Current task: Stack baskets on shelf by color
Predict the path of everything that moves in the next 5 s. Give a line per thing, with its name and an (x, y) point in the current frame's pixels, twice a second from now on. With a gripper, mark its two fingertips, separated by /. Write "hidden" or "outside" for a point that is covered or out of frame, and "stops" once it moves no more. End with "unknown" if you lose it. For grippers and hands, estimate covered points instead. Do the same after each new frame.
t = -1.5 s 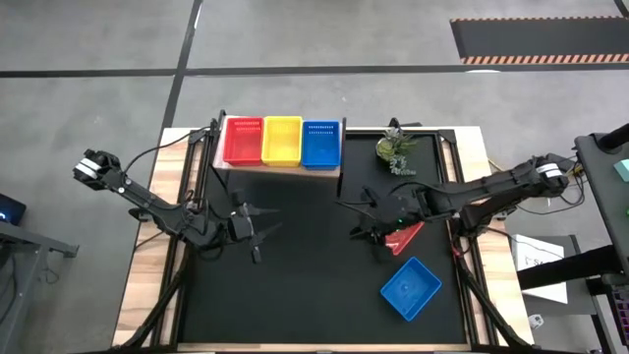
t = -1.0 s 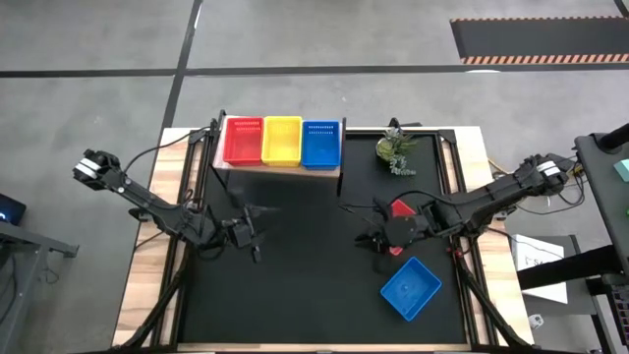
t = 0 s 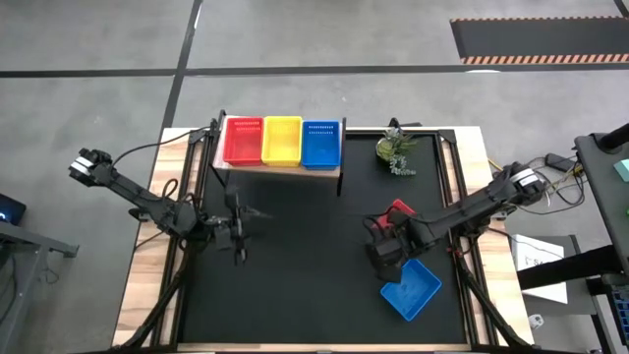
red plastic basket: (398, 227) (398, 226) (397, 224) (368, 221) (335, 217) (310, 219) stops
left gripper: (271, 218)/(271, 216) (273, 219)/(273, 217) (274, 219)/(274, 217) (283, 224)/(282, 219) (293, 232)/(292, 220) (297, 236)/(297, 223) (299, 232)/(299, 225) (299, 228)/(300, 226) (298, 222)/(299, 220) stops
right gripper: (387, 245)/(384, 234) (389, 242)/(387, 235) (390, 239)/(391, 236) (371, 237)/(371, 234) (340, 233)/(340, 230) (319, 233)/(319, 230) (318, 229)/(318, 222) (324, 222)/(323, 201) (344, 208)/(342, 191) (360, 211)/(359, 198) (363, 212)/(362, 201)

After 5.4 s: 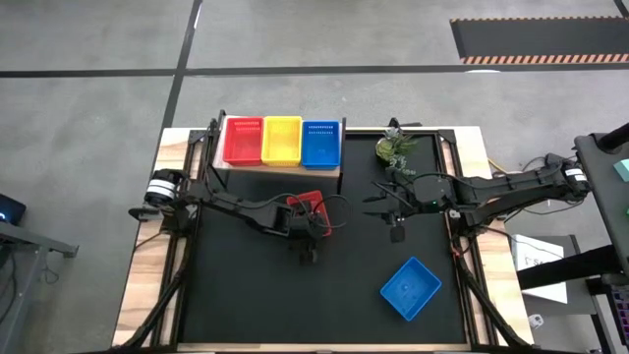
red plastic basket: (309, 215) (313, 220) (312, 216) (309, 206) (281, 171) (254, 135) (243, 124) (244, 130) (244, 136) stops
left gripper: (297, 218)/(299, 215) (299, 220)/(300, 217) (298, 225)/(298, 222) (294, 230)/(294, 227) (270, 190)/(270, 187) (246, 149)/(246, 146) (235, 135)/(236, 132) (234, 139)/(235, 136) (234, 143)/(235, 139) (232, 147)/(235, 137) (248, 167)/(252, 154)
right gripper: (362, 212)/(362, 202) (362, 213)/(362, 202) (362, 213)/(362, 202) (362, 213)/(362, 202) (362, 213)/(362, 202) (363, 213)/(363, 202) (363, 213)/(363, 202) (363, 213)/(363, 202) (364, 213)/(364, 202) (364, 213)/(363, 202) (363, 228)/(362, 216)

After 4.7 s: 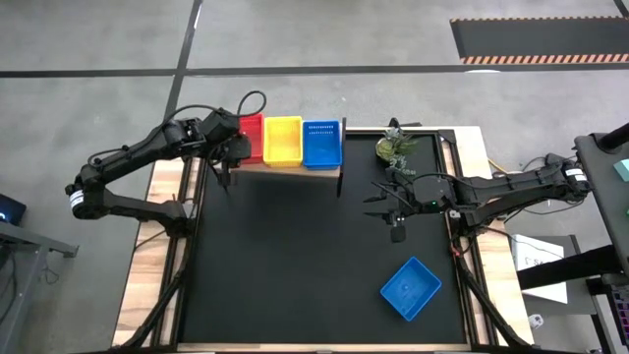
blue plastic basket: (411, 288) (411, 288) (411, 288) (411, 288) (411, 288) (412, 287) (399, 250) (371, 207) (344, 157) (330, 134) (323, 132)
left gripper: (231, 148)/(236, 136) (259, 179)/(262, 166) (286, 210)/(289, 196) (293, 232)/(297, 221) (294, 237)/(298, 228) (294, 238)/(298, 229) (287, 225)/(289, 221) (275, 205)/(275, 202) (265, 192)/(264, 190) stops
right gripper: (364, 213)/(363, 202) (362, 238)/(361, 226) (360, 262)/(360, 250) (379, 289)/(369, 274) (394, 299)/(387, 287) (401, 298)/(400, 293) (394, 266)/(395, 263) (371, 227)/(372, 224) (344, 176)/(345, 173) (332, 150)/(333, 147) (326, 147)/(327, 144)

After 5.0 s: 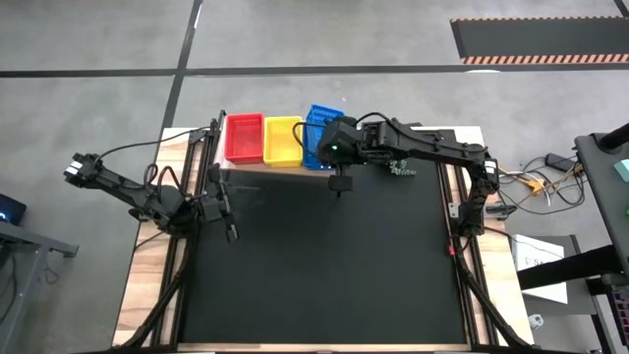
left gripper: (261, 190)/(260, 188) (261, 190)/(260, 188) (260, 190)/(259, 188) (258, 191)/(257, 189) (255, 192)/(254, 190) (251, 196)/(250, 194) (244, 205)/(243, 203) (237, 214)/(237, 212) (235, 218)/(235, 216) (236, 225)/(239, 219) (238, 231)/(242, 223)
right gripper: (326, 147)/(327, 144) (328, 147)/(329, 144) (329, 148)/(330, 145) (326, 152)/(326, 145) (320, 158)/(320, 143) (327, 167)/(327, 151) (354, 181)/(354, 171) (381, 195)/(381, 191) (405, 200)/(405, 198) (403, 207)/(403, 205) (397, 214)/(397, 212)

